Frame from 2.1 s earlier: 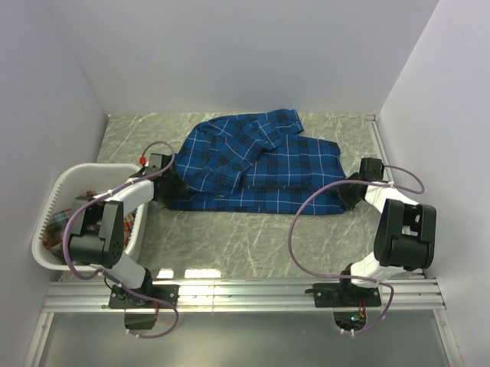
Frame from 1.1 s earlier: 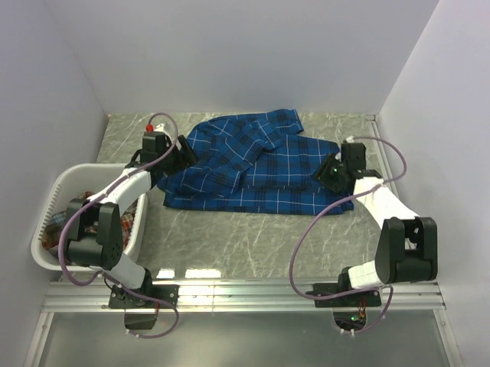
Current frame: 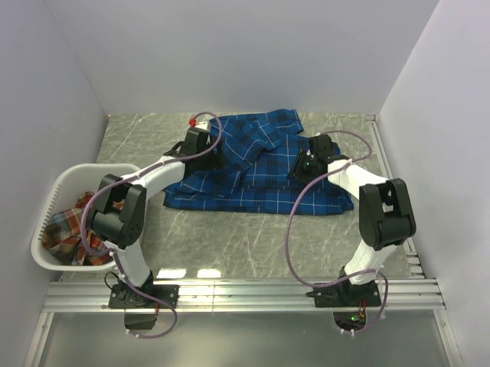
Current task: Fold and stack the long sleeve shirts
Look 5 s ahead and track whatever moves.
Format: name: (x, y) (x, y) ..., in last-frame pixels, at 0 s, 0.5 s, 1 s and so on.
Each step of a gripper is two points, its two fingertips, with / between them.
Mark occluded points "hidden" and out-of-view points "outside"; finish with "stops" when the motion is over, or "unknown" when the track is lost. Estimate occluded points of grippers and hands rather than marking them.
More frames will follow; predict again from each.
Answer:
blue plaid long sleeve shirt: (257, 167) (264, 171) (275, 177) (275, 177) (275, 177) (275, 177) (275, 177) (273, 171) (272, 169) (272, 174) (272, 177)
robot's left gripper: (206, 166)/(225, 164) (191, 184)/(211, 179) (188, 187)/(209, 183) (182, 190)/(206, 186) (180, 192)/(204, 188) (180, 192)/(204, 187) (180, 192)/(205, 187) (185, 195)/(209, 191) (193, 197)/(214, 193) (194, 205)/(199, 204) (186, 209)/(190, 208)
robot's right gripper: (288, 178)/(296, 182) (310, 193)/(317, 199) (315, 147)/(323, 151) (293, 140)/(302, 143) (286, 140)/(295, 143) (283, 149)/(289, 150) (279, 144)/(279, 144) (266, 91)/(266, 91) (270, 96)/(270, 96) (260, 117)/(260, 117) (301, 171)/(301, 171)

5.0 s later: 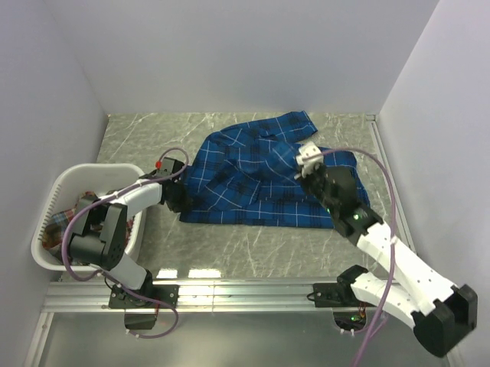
robot's right gripper: (298, 167)/(298, 167) (328, 185)/(338, 184) (323, 171)/(344, 177) (299, 177)/(312, 183) (297, 185)/(308, 189) (297, 186)/(310, 192) (303, 189)/(303, 189) (301, 176)/(301, 176) (283, 126)/(283, 126) (282, 134)/(282, 134) (313, 182)/(313, 182)

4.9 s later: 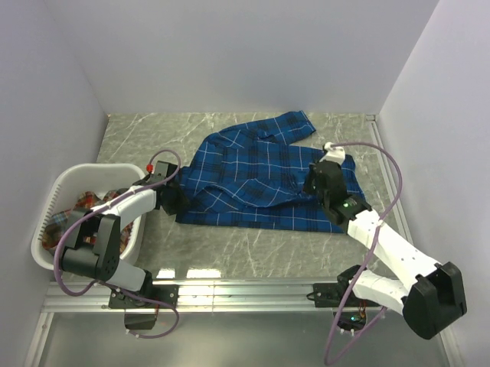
robot's left gripper: (180, 210)/(187, 206) (179, 210)/(186, 206) (179, 209)/(186, 205) (179, 209)/(186, 205) (179, 209)/(186, 205) (179, 209)/(186, 205) (179, 209)/(186, 205) (178, 209)/(186, 205) (175, 208)/(186, 202) (197, 177)/(212, 171) (233, 189)/(237, 188)
robot's right gripper: (307, 176)/(307, 176) (328, 196)/(329, 196) (328, 217)/(345, 227) (333, 207)/(346, 218) (328, 209)/(340, 219) (331, 213)/(331, 213) (344, 194)/(344, 194) (350, 188)/(350, 188) (340, 175)/(355, 184) (315, 179)/(327, 189) (300, 190)/(308, 198)

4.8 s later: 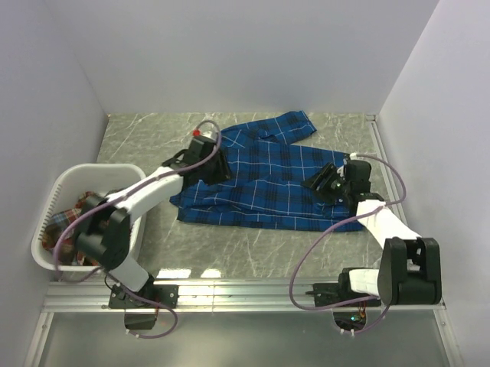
blue plaid long sleeve shirt: (272, 180) (269, 178) (267, 177) (267, 177) (267, 178) (267, 178) (267, 178) (262, 188) (263, 197) stops
robot's left gripper: (224, 180)/(234, 177) (229, 197)/(232, 196) (210, 188)/(223, 183) (188, 205)/(197, 201) (185, 208)/(193, 204) (189, 191)/(204, 184) (194, 187)/(209, 182) (189, 207)/(204, 202) (185, 205)/(202, 201) (188, 163)/(198, 159) (193, 182)/(198, 180)
robot's right gripper: (302, 183)/(311, 192) (314, 197)/(321, 207) (292, 185)/(301, 191) (238, 208)/(246, 210) (269, 221)/(279, 224) (292, 192)/(303, 194) (285, 193)/(297, 193) (287, 215)/(299, 214) (297, 222)/(310, 221) (323, 158)/(332, 163) (322, 169)/(328, 174)

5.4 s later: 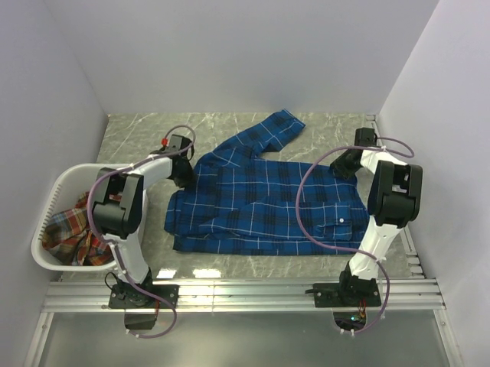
robot's left gripper: (189, 186)/(193, 184) (179, 191)/(190, 186) (185, 162)/(199, 158) (189, 170)/(198, 167) (196, 169)/(196, 169) (198, 170)/(198, 170) (198, 170)/(198, 170) (195, 169)/(195, 169) (188, 164)/(188, 164) (187, 154)/(187, 154) (182, 159)/(182, 159)
robot's right gripper: (330, 171)/(335, 176) (337, 170)/(342, 176) (340, 159)/(352, 169) (342, 161)/(356, 170) (344, 162)/(357, 167) (341, 172)/(352, 174) (342, 172)/(348, 173) (342, 173)/(343, 173) (341, 169)/(341, 169) (344, 157)/(344, 157) (343, 161)/(343, 161)

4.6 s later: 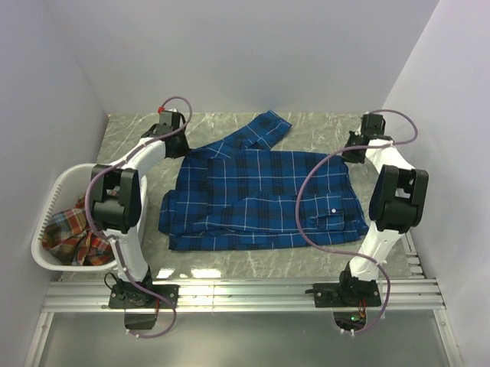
blue plaid long sleeve shirt: (260, 192) (258, 194) (254, 201) (253, 203) (251, 204) (249, 206) (247, 210) (247, 210) (249, 204) stops
robot's left gripper: (186, 154)/(186, 154) (181, 164)/(181, 164) (178, 180)/(178, 180) (178, 187)/(178, 187) (176, 191)/(176, 191) (174, 192)/(174, 192) (172, 195)/(172, 195) (173, 197)/(173, 197) (180, 182)/(180, 182) (175, 181)/(177, 180) (169, 189)/(178, 185)
robot's right gripper: (343, 159)/(343, 159) (343, 161)/(343, 161) (344, 177)/(344, 177) (355, 181)/(356, 183) (342, 155)/(351, 163) (294, 170)/(304, 173) (300, 196)/(308, 199) (306, 197)/(313, 201) (313, 182)/(318, 187) (311, 190)/(317, 194) (315, 194)/(322, 198)

